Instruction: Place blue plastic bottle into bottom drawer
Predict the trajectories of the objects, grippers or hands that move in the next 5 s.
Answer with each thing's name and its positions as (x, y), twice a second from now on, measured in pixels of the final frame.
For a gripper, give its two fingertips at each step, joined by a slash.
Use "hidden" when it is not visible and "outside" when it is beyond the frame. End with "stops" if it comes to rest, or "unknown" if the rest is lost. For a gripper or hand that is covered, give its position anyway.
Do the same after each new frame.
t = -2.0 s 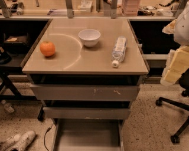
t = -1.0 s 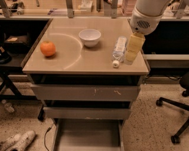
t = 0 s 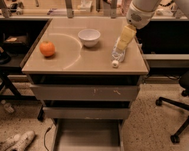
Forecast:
robot gripper with yellow fingers: (119, 52)/(124, 48) (117, 48)/(124, 45) (117, 47)/(124, 44) (115, 49)/(124, 45) (114, 51)/(125, 47) (113, 52)/(125, 47) (112, 52)/(123, 46) (109, 54)/(123, 47) (105, 55)/(124, 47) (105, 55)/(127, 46) (107, 56)/(128, 46)

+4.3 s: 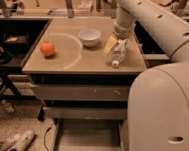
clear plastic bottle with blue label: (119, 51) (119, 51) (118, 51) (117, 51) (116, 51) (122, 58) (128, 65) (128, 73) (131, 83) (131, 84) (130, 97)
robot gripper with yellow fingers: (105, 55)/(126, 46) (107, 56)/(128, 46) (109, 56)/(126, 47) (111, 56)/(124, 49) (111, 56)/(122, 49) (118, 64)/(127, 57) (124, 72)/(132, 64) (124, 80)/(132, 72) (126, 91)/(135, 83) (126, 92)/(135, 83) (125, 105)/(134, 96)

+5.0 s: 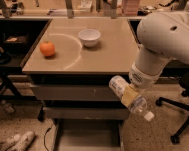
clear plastic bottle with blue label: (130, 97) (126, 116) (121, 127) (115, 134) (109, 141) (107, 142) (105, 142) (105, 143) (105, 145) (102, 146) (97, 146)
robot gripper with yellow fingers: (125, 105)/(134, 96) (122, 123)/(130, 114) (116, 134)/(124, 125) (111, 141)/(118, 133) (105, 148)/(112, 141) (102, 149)/(110, 142) (100, 150)/(107, 143) (100, 150)/(107, 144) (99, 150)/(106, 146) (96, 150)/(103, 147) (92, 150)/(99, 147)

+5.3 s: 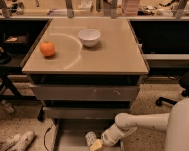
clear plastic bottle with blue label: (94, 146) (94, 147) (95, 146) (97, 145) (99, 143) (99, 141) (99, 141) (98, 141) stops
robot gripper with yellow fingers: (90, 150)/(97, 148) (89, 150)/(96, 148) (91, 150)/(96, 148) (92, 148)/(97, 146) (94, 145)/(98, 144) (94, 143)/(98, 143) (94, 142)/(98, 142) (94, 143)/(98, 143) stops

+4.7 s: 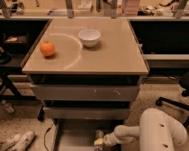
robot gripper with yellow fingers: (94, 143)/(98, 144) (95, 144)/(98, 144) (93, 143)/(99, 145) (91, 142)/(99, 145) (90, 142)/(99, 146) (97, 132)/(103, 138) (100, 126)/(105, 133) (102, 123)/(107, 130) (111, 133)/(117, 140) outside outside

